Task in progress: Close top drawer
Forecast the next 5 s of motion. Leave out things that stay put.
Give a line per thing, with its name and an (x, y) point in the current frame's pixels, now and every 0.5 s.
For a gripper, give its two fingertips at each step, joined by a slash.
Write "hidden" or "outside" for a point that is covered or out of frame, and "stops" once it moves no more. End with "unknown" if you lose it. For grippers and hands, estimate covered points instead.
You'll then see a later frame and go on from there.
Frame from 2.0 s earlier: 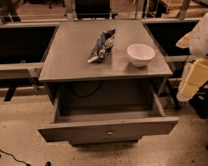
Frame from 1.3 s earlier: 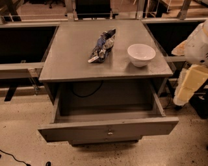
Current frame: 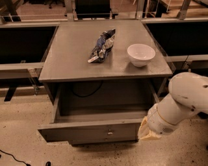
gray top drawer: (107, 110) (107, 110) (107, 110) (107, 110) (107, 110) (107, 110) (107, 110) (107, 105) stops
white gripper with yellow fingers: (139, 137)/(140, 139) (136, 137)/(138, 140) (134, 138)/(136, 140) (129, 142)/(130, 145) (125, 142)/(126, 145) (125, 142)/(126, 145) (124, 132)/(128, 154) (125, 121)/(134, 164) (124, 121)/(132, 157) (125, 125)/(128, 139) (125, 125)/(126, 130)

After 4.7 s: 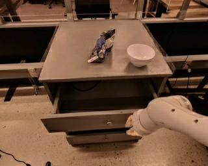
gray top drawer: (107, 104) (106, 103) (106, 102) (106, 102) (106, 99) (105, 96) stops
white gripper with yellow fingers: (126, 126)/(127, 133) (124, 124)/(125, 129) (123, 123)/(124, 126) (123, 123)/(124, 126) (124, 113)/(126, 135) (124, 104)/(127, 143) (122, 106)/(124, 138) (119, 109)/(121, 128) (119, 104)/(122, 128) (119, 104)/(123, 132) (119, 104)/(124, 134)

